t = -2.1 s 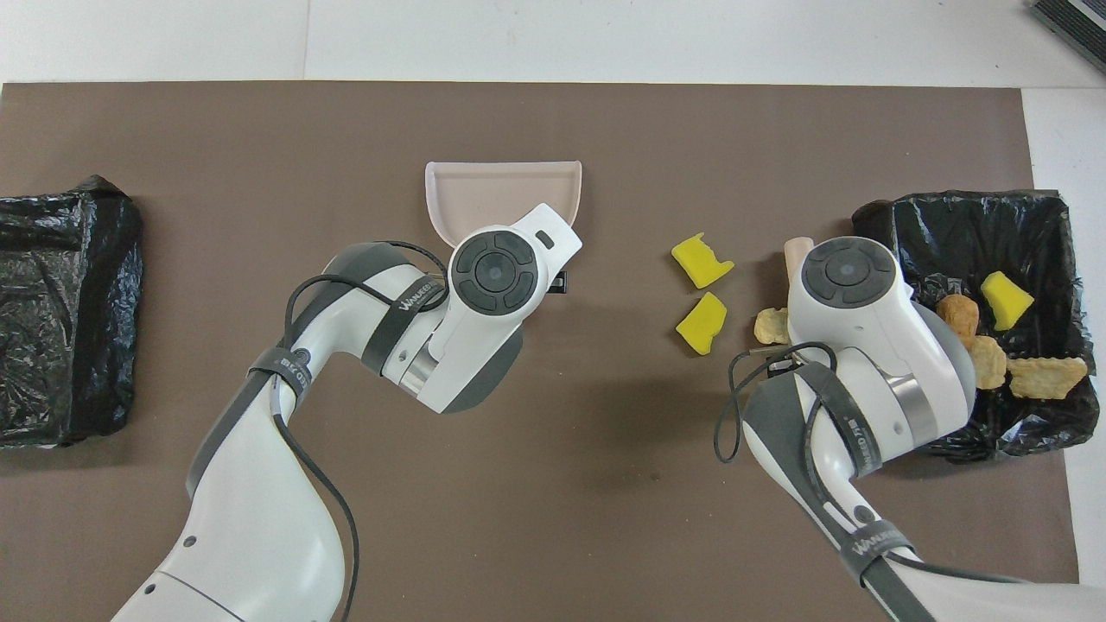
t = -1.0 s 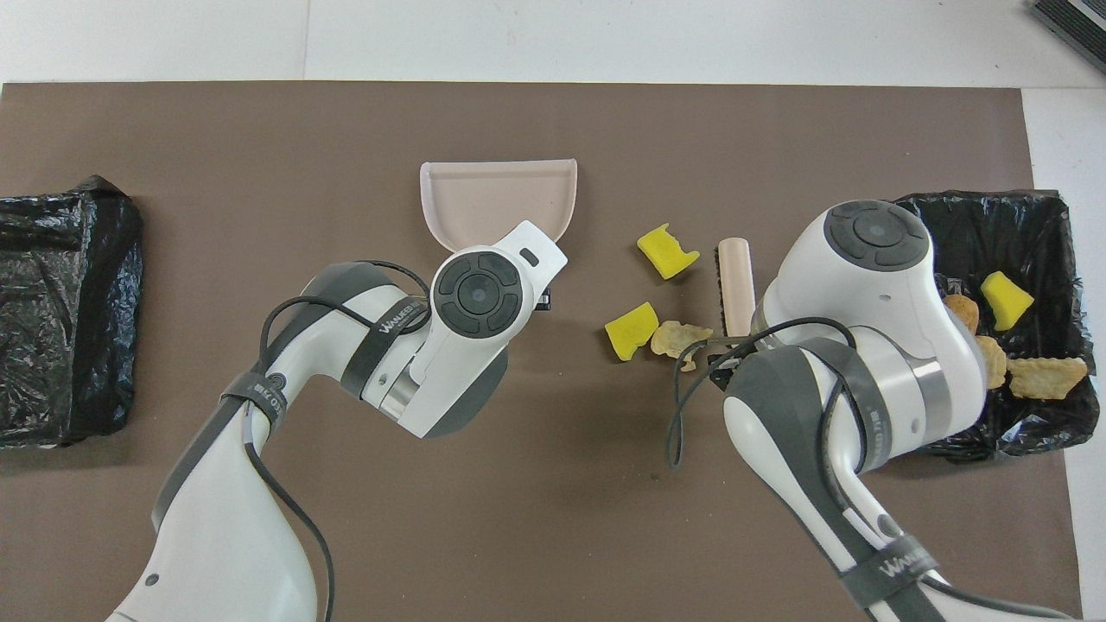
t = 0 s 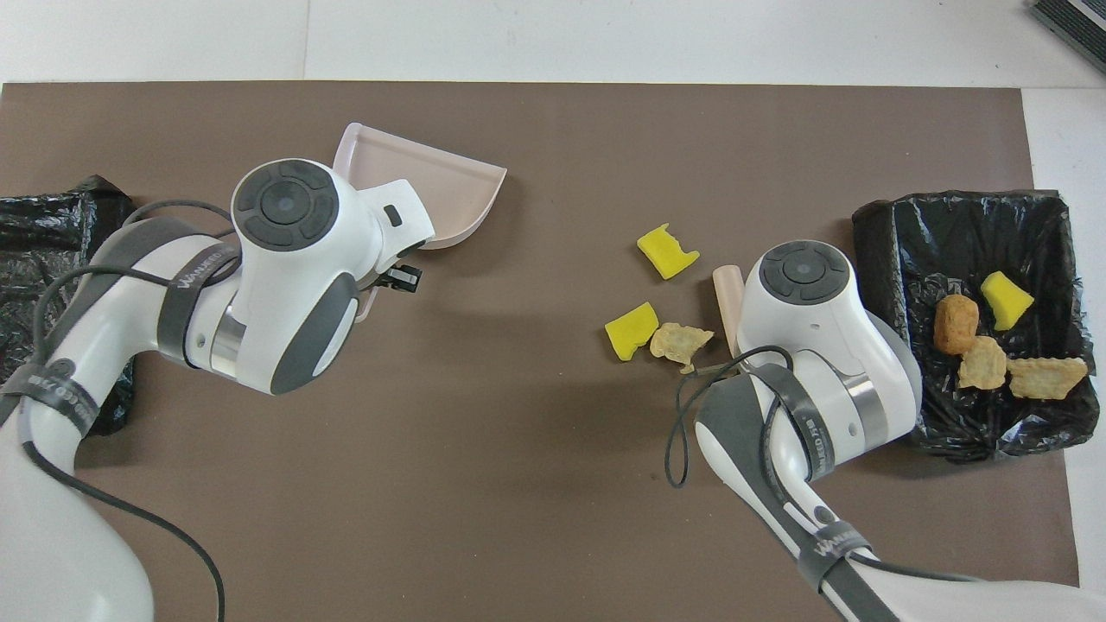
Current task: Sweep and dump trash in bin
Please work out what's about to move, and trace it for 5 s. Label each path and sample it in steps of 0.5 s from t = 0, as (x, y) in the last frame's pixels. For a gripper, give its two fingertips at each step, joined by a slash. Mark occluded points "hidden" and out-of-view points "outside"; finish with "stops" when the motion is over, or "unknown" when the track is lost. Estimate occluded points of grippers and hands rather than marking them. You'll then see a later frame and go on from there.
pale pink dustpan: (411, 202) (393, 253) (394, 291) (427, 329) (444, 339) (476, 345) (490, 334) (471, 312) (464, 313) (469, 315) (472, 308)
beige hand brush: (743, 371) (655, 399) (648, 395) (687, 405) (608, 419) (546, 399) (648, 362) (763, 296) (709, 312) (614, 366) (586, 388)
notched yellow sponge scrap: (665, 251) (665, 251) (665, 251) (665, 251) (665, 251) (665, 251) (665, 251) (665, 251) (631, 269) (550, 311) (512, 326)
yellow sponge wedge: (631, 330) (567, 328) (556, 327) (556, 327) (548, 325) (519, 307) (521, 290) (497, 262) (483, 265) stops
tan crumpled scrap: (681, 342) (603, 363) (594, 365) (592, 365) (570, 372) (487, 373) (485, 362) (469, 341) stops
robot's left gripper: (379, 276)/(357, 269) (311, 296)/(297, 279) (296, 314)/(291, 292) (331, 346)/(329, 324) (349, 353)/(348, 331) (380, 356)/(380, 335) (395, 350)/(394, 329) (373, 333)/(370, 311) (366, 344)/(361, 323) (375, 348)/(370, 327) (383, 343)/(378, 322)
robot's right gripper: (763, 404)/(745, 407) (673, 436)/(655, 437) (663, 427)/(644, 426) (705, 448)/(686, 448) (618, 460)/(600, 460) (540, 446)/(522, 442) (661, 411)/(641, 411) (811, 327)/(792, 334) (740, 333)/(723, 340) (644, 397)/(628, 402) (581, 431)/(563, 433)

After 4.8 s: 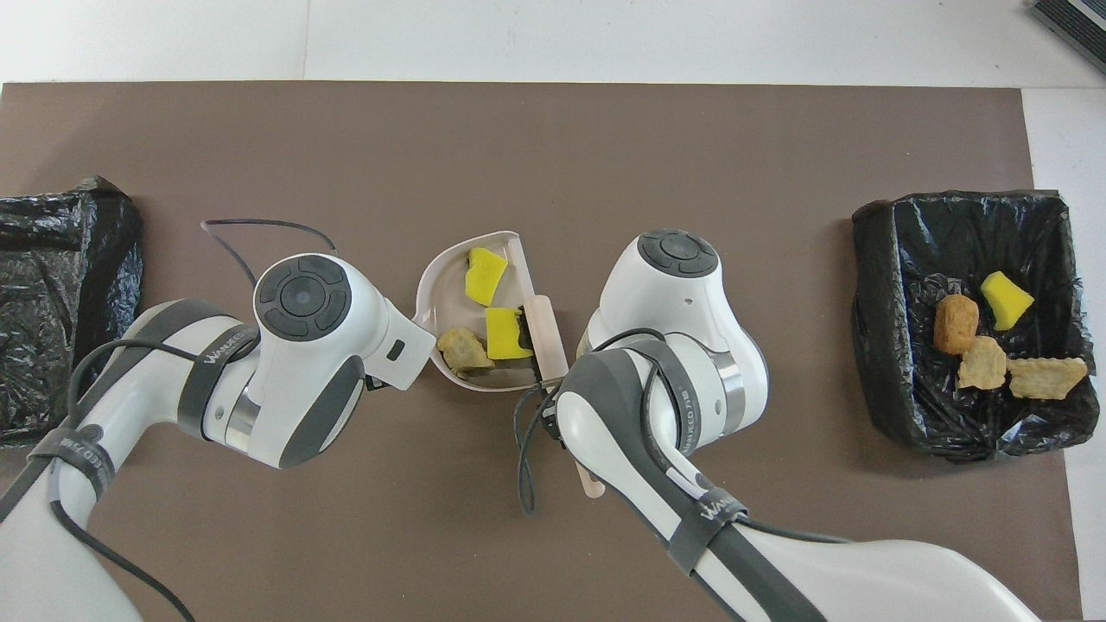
pale pink dustpan: (472, 316) (472, 300) (451, 284) (377, 247) (241, 264) (93, 294) (3, 316) (3, 302) hidden hidden hidden
beige hand brush: (563, 396) (620, 384) (666, 433) (623, 460) (579, 473) (537, 484) (528, 486) (532, 481) (534, 473) stops
notched yellow sponge scrap: (506, 333) (517, 317) (497, 298) (425, 265) (289, 286) (140, 320) (7, 349) hidden (24, 334) stops
yellow sponge wedge: (486, 275) (486, 260) (465, 239) (394, 202) (266, 219) (128, 247) (2, 270) hidden hidden hidden (3, 233)
tan crumpled scrap: (463, 351) (471, 334) (452, 317) (378, 286) (242, 304) (95, 333) hidden hidden (7, 306) (1, 290) (0, 282)
robot's left gripper: (380, 348)/(375, 327) (383, 334)/(377, 314) (363, 321)/(357, 301) (282, 283)/(276, 261) (147, 282)/(144, 258) outside outside outside outside outside outside
robot's right gripper: (585, 436)/(568, 440) (630, 430)/(610, 430) (686, 481)/(664, 481) (638, 507)/(618, 507) (585, 519)/(565, 520) (548, 520)/(529, 520) (540, 523)/(521, 523) (543, 517)/(525, 517) (561, 504)/(513, 504) (631, 428)/(563, 423) (762, 318)/(686, 323)

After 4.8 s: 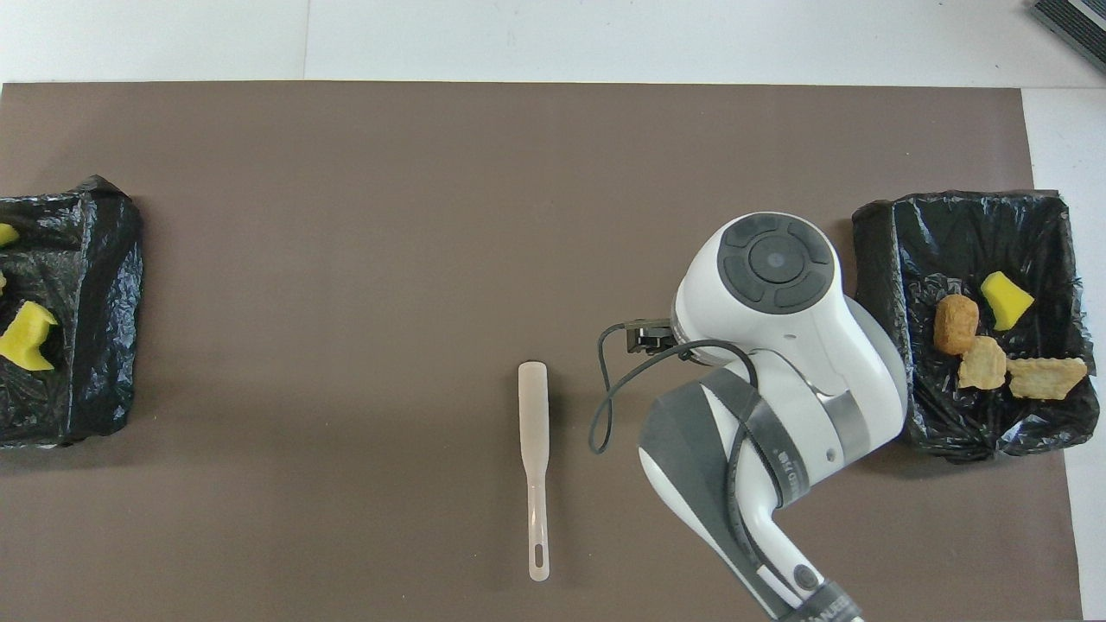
pale pink dustpan: hidden (69, 289) (218, 260) (351, 225) (468, 215) (525, 223) (534, 225) stops
robot's left gripper: outside outside (103, 309)/(91, 287) (290, 301)/(270, 289) (459, 301)/(437, 297) (549, 300)/(528, 300) (530, 264)/(469, 268) (390, 219)/(316, 217) (212, 222)/(130, 209) (160, 273)/(69, 255) (102, 283)/(7, 268)
robot's right gripper: (726, 345)/(652, 347) (834, 275)/(753, 284) (998, 294)/(897, 305) (1083, 318)/(980, 318) (1089, 317)/(986, 316) (1103, 308)/(1000, 304) (1099, 310)/(997, 306) (1095, 310)/(993, 306) (1087, 310)/(986, 307) (1067, 309)/(966, 309) (1074, 309)/(973, 309)

